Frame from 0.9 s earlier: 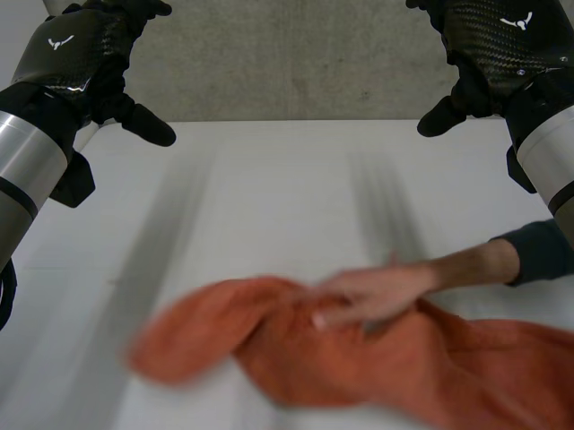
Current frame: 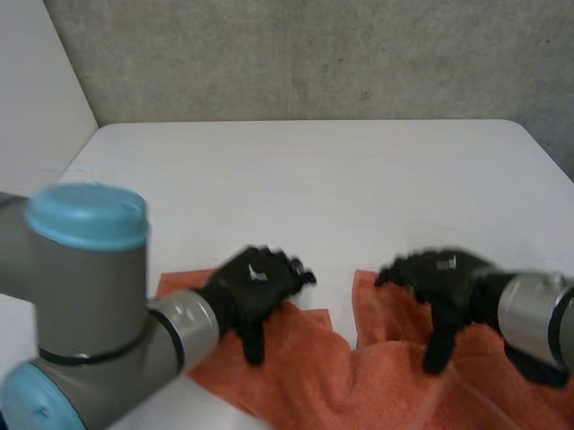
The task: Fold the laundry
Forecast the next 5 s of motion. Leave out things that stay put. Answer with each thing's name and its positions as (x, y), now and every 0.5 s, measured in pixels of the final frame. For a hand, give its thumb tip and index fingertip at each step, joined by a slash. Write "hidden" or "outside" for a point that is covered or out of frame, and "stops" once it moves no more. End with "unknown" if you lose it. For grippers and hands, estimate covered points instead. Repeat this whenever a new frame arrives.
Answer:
orange towel: (377, 363) (368, 246) (300, 278) (306, 291) (307, 286) (294, 258) (281, 230) (266, 216) (251, 206) (283, 269) (300, 99)
left robot hand: (256, 360)/(312, 279) (249, 156)/(257, 131) (245, 348)/(259, 309) (262, 288)/(286, 215) (253, 286)/(273, 251) (210, 211)/(221, 182) (168, 136)/(168, 112) (149, 88)/(150, 66) (136, 47)/(140, 25) (137, 203)/(139, 183) outside
right robot hand: (432, 369)/(378, 282) (441, 150)/(434, 125) (388, 245)/(378, 225) (381, 239)/(370, 220) (383, 237)/(371, 213) (387, 245)/(371, 194) (391, 253)/(371, 176) (378, 270)/(358, 215) (360, 288)/(341, 269) (445, 246)/(423, 224) (493, 22)/(483, 2)

